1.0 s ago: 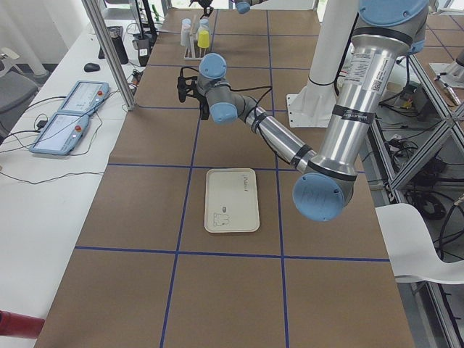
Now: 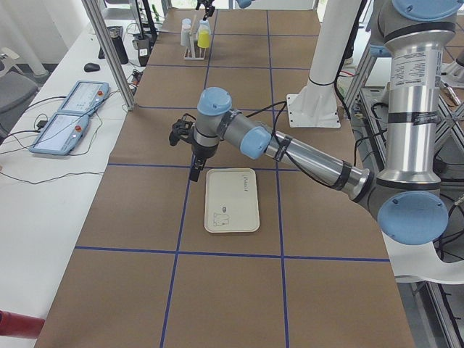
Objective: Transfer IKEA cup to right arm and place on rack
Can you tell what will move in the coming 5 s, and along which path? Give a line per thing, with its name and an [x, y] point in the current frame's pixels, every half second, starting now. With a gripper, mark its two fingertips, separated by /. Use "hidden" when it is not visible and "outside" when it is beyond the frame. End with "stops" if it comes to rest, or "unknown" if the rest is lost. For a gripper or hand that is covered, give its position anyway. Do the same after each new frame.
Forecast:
robot's left gripper: [195, 181]/[203, 161] [219, 220]/[226, 198] [241, 252]/[246, 226] [242, 259]/[245, 232] [236, 257]/[236, 229] [231, 256]/[233, 228] stops
robot's right gripper: [204, 20]/[198, 10] [208, 18]/[202, 9] [213, 12]/[208, 4] [225, 3]/outside [240, 3]/outside stops

